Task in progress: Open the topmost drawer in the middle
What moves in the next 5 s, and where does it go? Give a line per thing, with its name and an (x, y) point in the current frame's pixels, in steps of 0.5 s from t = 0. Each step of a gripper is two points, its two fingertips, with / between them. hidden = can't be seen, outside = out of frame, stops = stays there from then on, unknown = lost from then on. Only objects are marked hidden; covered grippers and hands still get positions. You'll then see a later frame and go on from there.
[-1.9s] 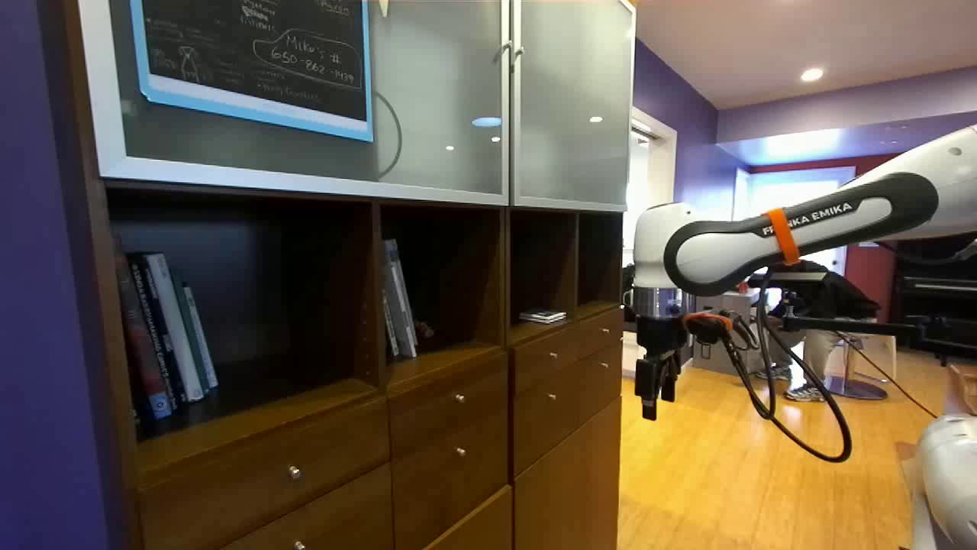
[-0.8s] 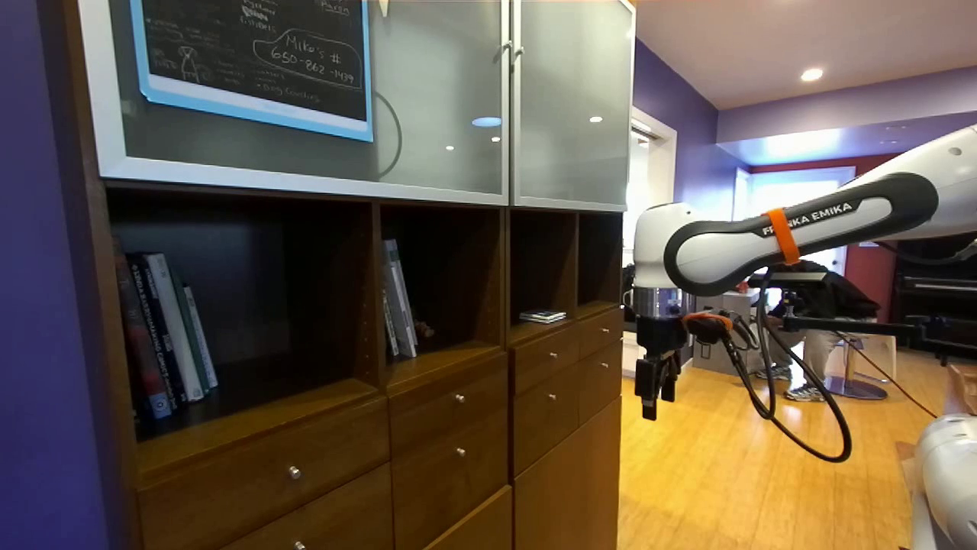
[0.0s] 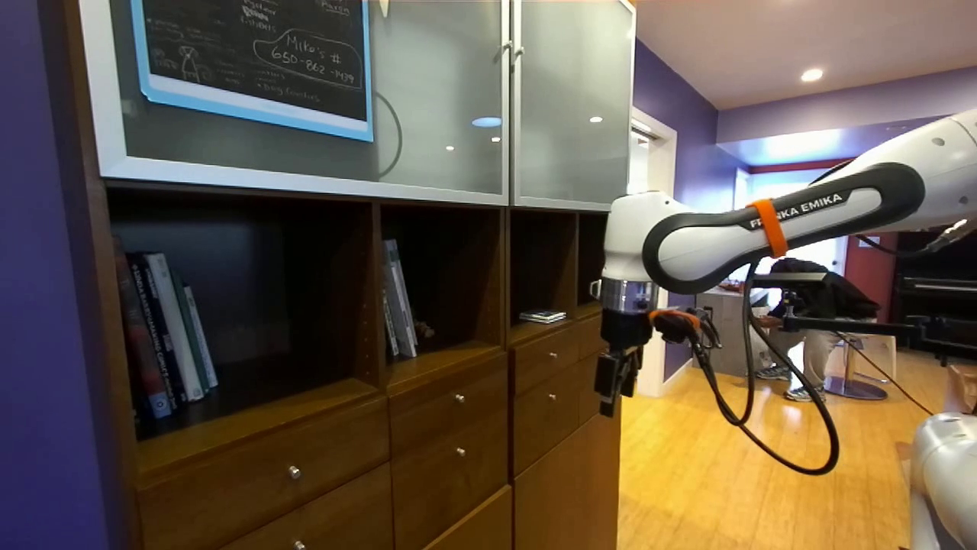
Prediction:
wooden drawer with metal knob: (449, 402) (449, 402) (449, 402) (449, 402) (449, 402) (449, 402) (449, 402) (450, 402) (461, 410) (476, 418) (491, 425)
gripper: (625, 394)/(605, 412) (545, 390)/(519, 405) (500, 387)/(474, 401) (496, 387)/(469, 400) (491, 394)/(464, 407) (478, 398)/(457, 407) (464, 399)/(458, 402) (465, 400)/(461, 402) (488, 407)/(483, 409) (519, 418)/(515, 421) (553, 425)/(549, 428)

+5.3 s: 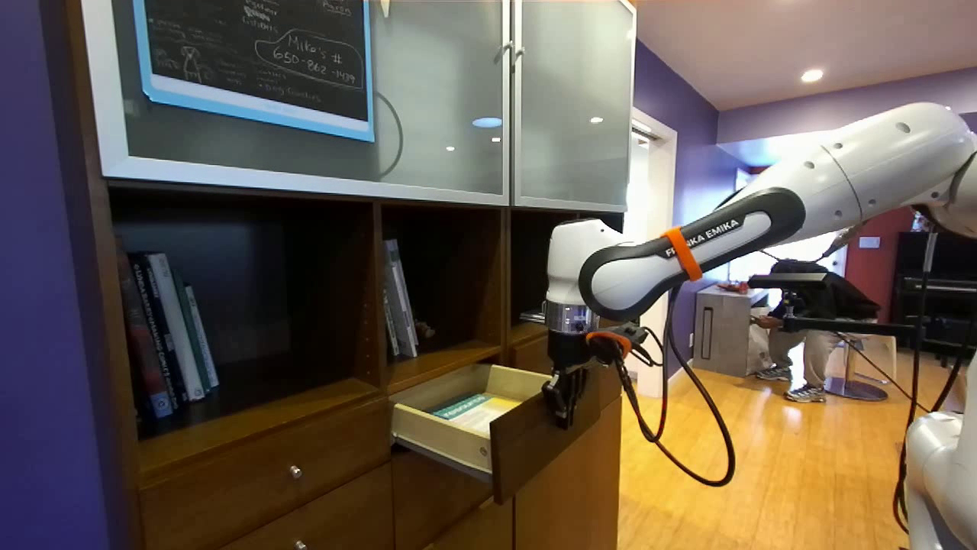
gripper: (566, 422)/(562, 425) (578, 423)/(574, 426) (571, 431)/(567, 433) (570, 431)/(567, 433) (569, 431)/(565, 434) (566, 428)/(562, 430) (548, 434)/(543, 437) (549, 434)/(544, 437) (549, 434)/(544, 436) (549, 434)/(544, 436) (551, 430)/(535, 441)

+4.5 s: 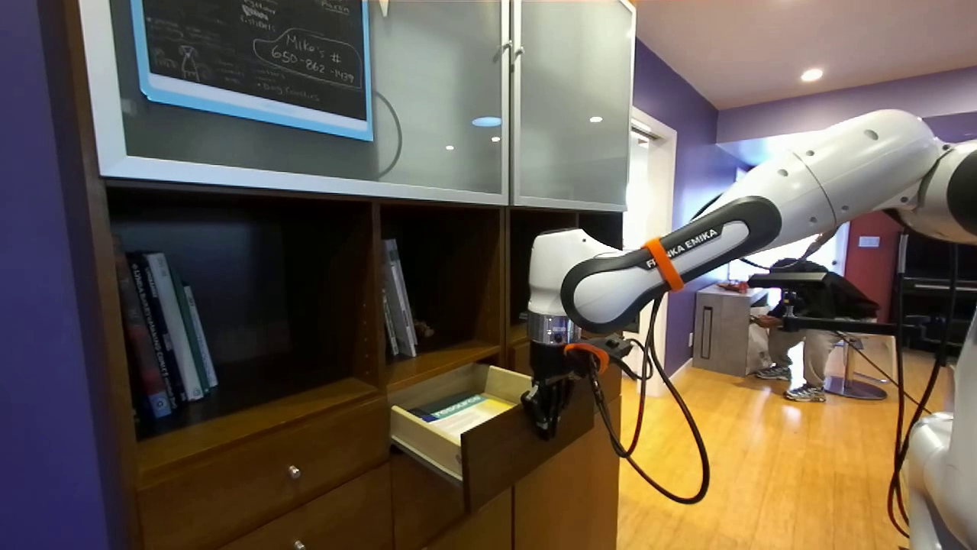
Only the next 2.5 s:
gripper: (549, 434)/(544, 436) (551, 430)/(536, 440) (559, 428)/(529, 448) (571, 432)/(541, 453) (564, 382)/(531, 394) (563, 365)/(529, 374)

